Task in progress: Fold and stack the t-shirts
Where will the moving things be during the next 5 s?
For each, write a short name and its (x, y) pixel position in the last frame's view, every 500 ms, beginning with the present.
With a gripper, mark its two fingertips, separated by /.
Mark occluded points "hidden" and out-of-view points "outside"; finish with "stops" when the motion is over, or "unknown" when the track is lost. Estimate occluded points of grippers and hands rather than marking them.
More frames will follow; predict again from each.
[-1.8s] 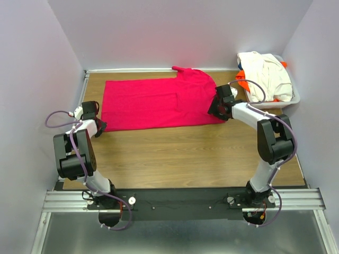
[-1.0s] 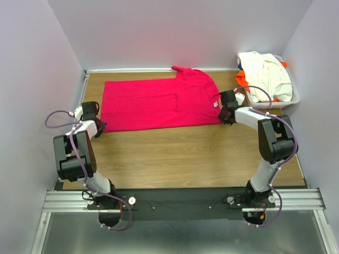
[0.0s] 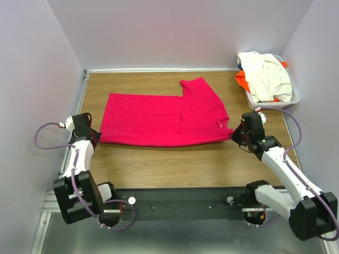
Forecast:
robot's left gripper: (96, 138)/(96, 138) (83, 134)/(90, 124) (97, 97)/(105, 90) (102, 93)/(110, 89) (106, 92)/(112, 89) (110, 94)/(111, 93) (111, 95)/(111, 95) (112, 95)/(112, 95) stops
robot's right gripper: (231, 135)/(231, 135) (225, 126)/(237, 133) (211, 86)/(222, 89) (208, 79)/(216, 80) (206, 81)/(214, 82) (204, 84)/(212, 85) (202, 83)/(210, 84) (202, 83)/(207, 84) (202, 84)/(204, 85) (206, 84)/(206, 84) (208, 80)/(208, 80)

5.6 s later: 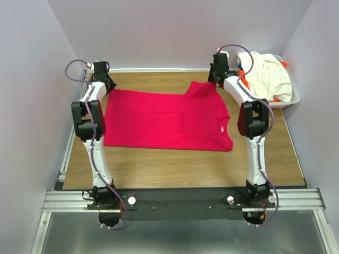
red t-shirt: (168, 119) (168, 120) (166, 124) (166, 126) stops
robot's left gripper: (111, 88)/(111, 88) (107, 94)/(107, 94) (104, 98)/(104, 98) (102, 101)/(102, 101) (102, 106)/(102, 106) (103, 112)/(103, 112) (103, 123)/(107, 118) (102, 112)/(108, 106) (118, 106)/(124, 102) (121, 106)/(128, 103) (123, 106)/(129, 103)
robot's right gripper: (211, 79)/(211, 79) (215, 88)/(215, 88) (220, 98)/(220, 98) (222, 105)/(222, 105) (222, 113)/(222, 113) (222, 120)/(222, 120) (218, 124)/(222, 126) (212, 111)/(219, 113) (204, 114)/(210, 115) (202, 115)/(209, 116) (201, 115)/(206, 115)

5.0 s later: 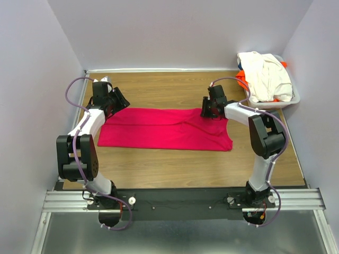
robot's left gripper: (123, 106)/(129, 103) (123, 107)/(130, 103) (124, 108)/(130, 105) (126, 108)/(132, 105) (131, 109)/(137, 106) (134, 109)/(141, 106) (135, 109)/(141, 107) (138, 110)/(145, 107) (139, 110)/(146, 108) (136, 119)/(142, 117) (138, 127)/(144, 124)
robot's right gripper: (201, 115)/(206, 115) (200, 116)/(200, 116) (191, 125)/(191, 125) (188, 138)/(188, 138) (194, 124)/(203, 124) (204, 125)/(212, 126) (205, 132)/(213, 133) (208, 140)/(216, 141) (210, 136)/(218, 137) (209, 128)/(217, 130) (208, 104)/(215, 106)

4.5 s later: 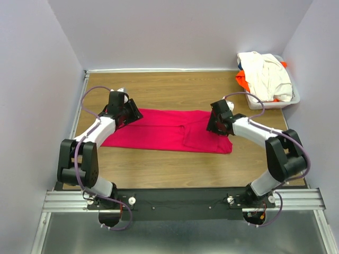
red t-shirt: (165, 130) (166, 123) (169, 121) (174, 123) (181, 128) (183, 126) (183, 125) (188, 125) (194, 123) stops
robot's left gripper: (136, 119)/(142, 116) (137, 127)/(143, 124) (146, 132)/(151, 130) (157, 135)/(162, 134) (185, 148)/(189, 148) (180, 125)/(188, 125) (166, 140)/(171, 140) (178, 147)/(181, 148) (190, 148)/(193, 148) (188, 140)/(192, 141) (184, 160)/(184, 160)
robot's right gripper: (209, 129)/(217, 131) (209, 106)/(216, 108) (202, 95)/(212, 97) (212, 107)/(217, 108) (210, 97)/(215, 98) (201, 91)/(212, 92) (207, 92)/(214, 94) (205, 92)/(210, 93) (200, 89)/(207, 90) (202, 83)/(214, 85) (212, 116)/(219, 117)

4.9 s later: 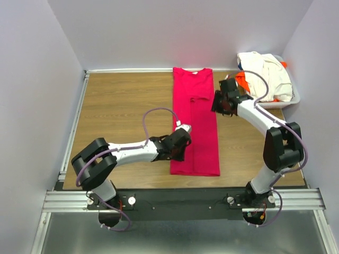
red t-shirt: (195, 123) (195, 123) (195, 124) (194, 125) (194, 126) (194, 126) (194, 126) (194, 126) (194, 126) (193, 128) (192, 130)
robot's left gripper: (183, 157)/(183, 157) (185, 167)/(185, 167) (184, 170)/(184, 170) (179, 164)/(180, 165) (176, 175)/(177, 175) (167, 170)/(171, 170) (166, 176)/(170, 176) (168, 176)/(173, 176) (173, 178)/(174, 178) (171, 177)/(171, 177) (170, 182)/(170, 182)
robot's right gripper: (212, 110)/(219, 111) (216, 131)/(222, 133) (213, 145)/(219, 147) (212, 159)/(218, 162) (215, 168)/(221, 170) (217, 174)/(223, 177) (218, 178)/(223, 180) (218, 177)/(221, 179) (218, 176)/(220, 177) (217, 177)/(217, 177) (209, 182)/(209, 182)

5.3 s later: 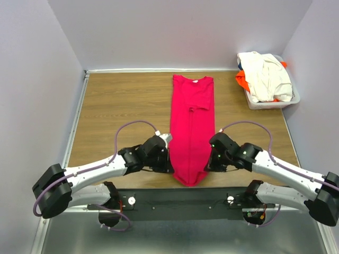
red t-shirt: (192, 130) (192, 119) (192, 114) (192, 111) stops
robot's left gripper: (174, 171)/(174, 171) (174, 139)/(174, 139) (177, 120)/(177, 120) (176, 112)/(176, 112) (178, 109)/(178, 109) (172, 108)/(180, 107) (165, 111)/(172, 110) (169, 105)/(175, 104) (173, 103)/(173, 103) (164, 104)/(171, 103) (162, 125)/(168, 123)
robot's right gripper: (205, 169)/(205, 169) (205, 141)/(205, 141) (206, 123)/(206, 123) (206, 113)/(206, 113) (209, 111)/(209, 111) (208, 104)/(214, 107) (207, 105)/(213, 108) (207, 110)/(211, 111) (211, 107)/(211, 107) (208, 104)/(216, 106) (185, 112)/(193, 113)

